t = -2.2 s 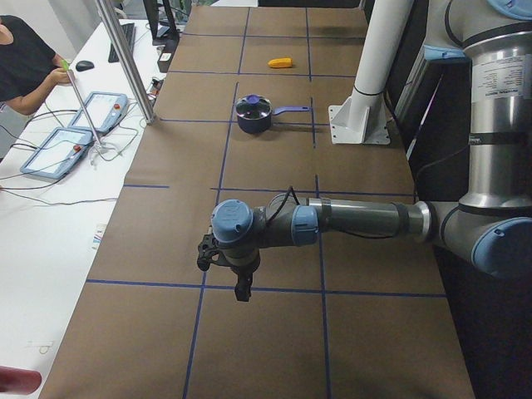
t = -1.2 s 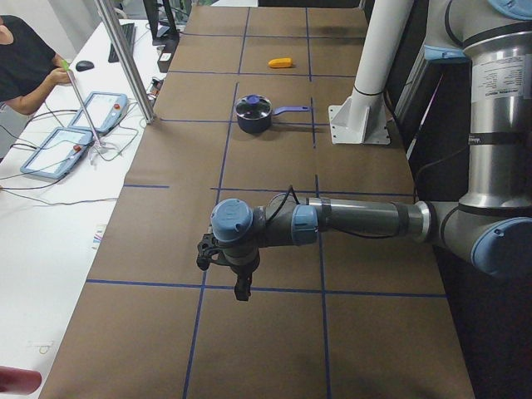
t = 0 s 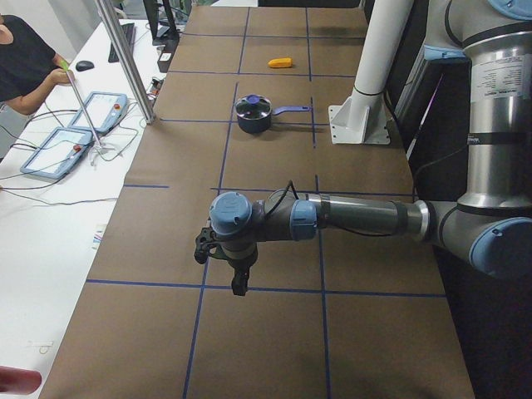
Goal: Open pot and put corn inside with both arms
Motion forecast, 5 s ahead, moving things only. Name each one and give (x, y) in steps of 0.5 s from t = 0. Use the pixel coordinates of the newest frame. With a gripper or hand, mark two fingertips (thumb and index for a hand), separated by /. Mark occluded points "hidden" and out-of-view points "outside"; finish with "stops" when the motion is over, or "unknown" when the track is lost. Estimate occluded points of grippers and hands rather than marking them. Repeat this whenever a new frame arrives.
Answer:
robot's left gripper: (245, 290)/(251, 259) (239, 242)/(245, 215) (251, 177)/(254, 155) (257, 131)/(260, 113) (258, 106)/(260, 91) (255, 99)/(255, 85) (252, 99)/(251, 86) (253, 100)/(252, 88) (253, 105)/(253, 92) (253, 108)/(253, 95) (252, 108)/(252, 97)

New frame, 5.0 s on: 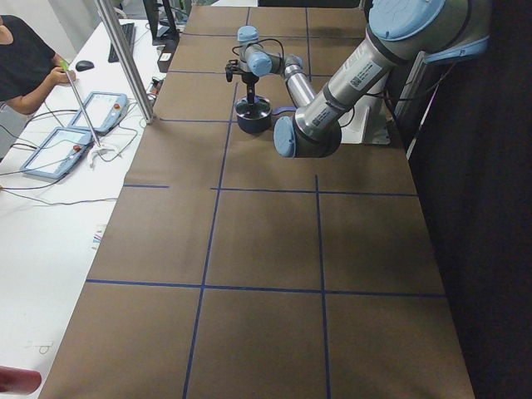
glass lid with blue knob: (253, 106) (253, 104) (254, 102) (253, 107) (251, 119) (249, 131) (250, 139) (251, 148) (253, 156) (254, 158) (255, 160)
robot's left gripper: (252, 108)/(252, 97) (254, 104)/(254, 95) (255, 98)/(255, 89) (251, 109)/(251, 99) (244, 124)/(246, 114) (247, 132)/(249, 122) (250, 145)/(252, 134) (252, 156)/(253, 145) (252, 158)/(253, 147) (253, 161)/(254, 151) (254, 163)/(255, 152)
robot's right gripper: (263, 2)/outside (262, 2)/outside (262, 1)/outside (260, 8)/(260, 2) (259, 14)/(260, 9) (258, 27)/(260, 23) (261, 42)/(264, 36) (265, 48)/(267, 42) (270, 54)/(271, 47) (273, 58)/(274, 50) (275, 60)/(276, 52)

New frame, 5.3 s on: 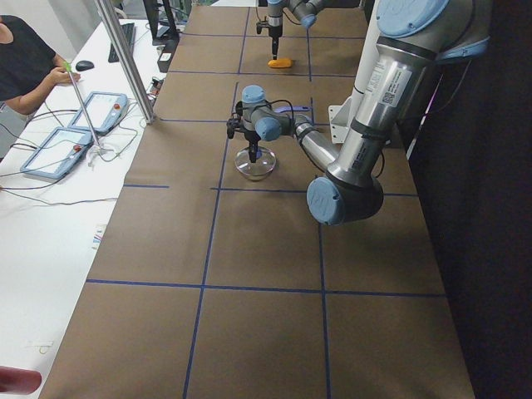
yellow corn cob: (280, 63) (280, 63) (280, 63) (277, 60) (268, 58) (258, 65) (257, 78) (256, 91) (256, 103) (255, 107) (254, 112)
hand on the left: (67, 69)/(79, 76) (41, 59)/(50, 61) (15, 50)/(20, 46) (3, 45)/(8, 34) (4, 45)/(10, 32) (3, 44)/(9, 35) (3, 44)/(9, 33) (3, 43)/(10, 30) (3, 43)/(10, 29) (3, 43)/(8, 30) (3, 43)/(5, 32)
robot's left gripper: (254, 162)/(255, 150) (256, 153)/(257, 138) (257, 149)/(258, 134) (255, 146)/(256, 130) (247, 156)/(250, 139) (235, 172)/(241, 155) (226, 190)/(234, 172) (221, 203)/(230, 184) (212, 221)/(223, 201) (212, 252)/(223, 228) (213, 282)/(222, 254)
robot's right gripper: (277, 62)/(278, 54) (282, 67)/(282, 58) (283, 67)/(283, 61) (280, 61)/(280, 58) (270, 62)/(270, 59) (260, 67)/(260, 63) (257, 87)/(259, 83) (257, 104)/(258, 99) (258, 106)/(260, 99) (252, 101)/(256, 91) (244, 73)/(248, 64)

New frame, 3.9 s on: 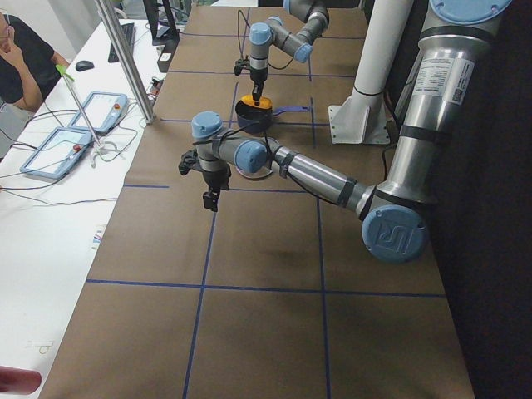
yellow corn cob: (256, 101) (255, 106) (254, 111) stops
hand on the left: (3, 43)/(11, 28) (3, 43)/(8, 30) (3, 43)/(6, 31) (3, 43)/(4, 33) (3, 44)/(4, 34) (3, 44)/(4, 35) (3, 45)/(4, 37) (3, 45)/(5, 37) (3, 45)/(5, 36) (3, 45)/(6, 36) (3, 44)/(8, 31)
robot's left gripper: (214, 215)/(224, 195) (212, 244)/(223, 221) (213, 276)/(222, 249) (209, 293)/(217, 263) (224, 300)/(230, 269) (236, 301)/(241, 270) stops
robot's right gripper: (258, 106)/(260, 101) (254, 104)/(258, 93) (245, 82)/(250, 73) (243, 47)/(244, 39) (241, 26)/(241, 19) (244, 13)/(243, 7) (256, 5)/outside (268, 3)/outside stops

